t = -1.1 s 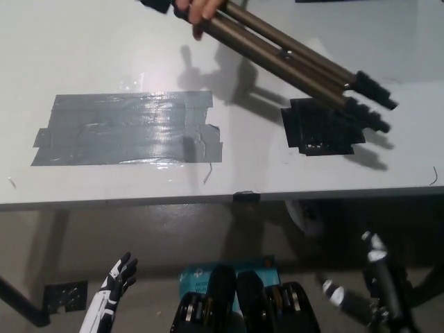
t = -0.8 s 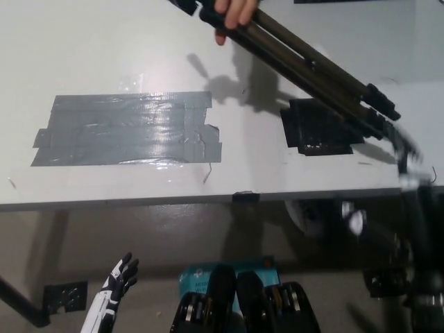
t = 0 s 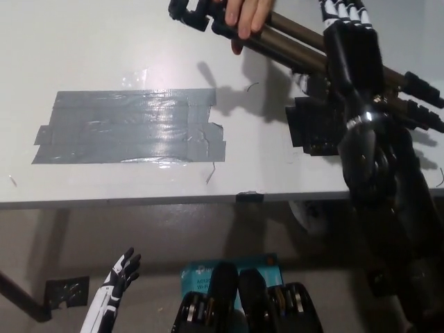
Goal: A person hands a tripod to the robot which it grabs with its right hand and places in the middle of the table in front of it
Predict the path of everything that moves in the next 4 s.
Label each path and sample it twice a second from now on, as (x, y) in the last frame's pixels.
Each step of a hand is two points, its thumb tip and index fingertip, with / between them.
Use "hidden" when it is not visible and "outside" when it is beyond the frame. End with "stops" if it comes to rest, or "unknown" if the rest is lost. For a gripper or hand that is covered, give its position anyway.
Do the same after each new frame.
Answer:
folded bronze and black tripod: (308, 57) (294, 50) (302, 70) (305, 75) (316, 85) (346, 105) stops
right robot hand: (294, 78)/(321, 0) (293, 78)/(301, 1) (303, 96)/(311, 35) (305, 99)/(311, 37) (316, 109)/(312, 47) (344, 131)/(338, 69) (333, 132)/(328, 73) (333, 99)/(336, 29) (342, 85)/(350, 3)
human hand: (237, 51)/(230, 23) (230, 58)/(230, 34) (248, 71)/(248, 43) (255, 24)/(271, 25) outside outside outside outside outside

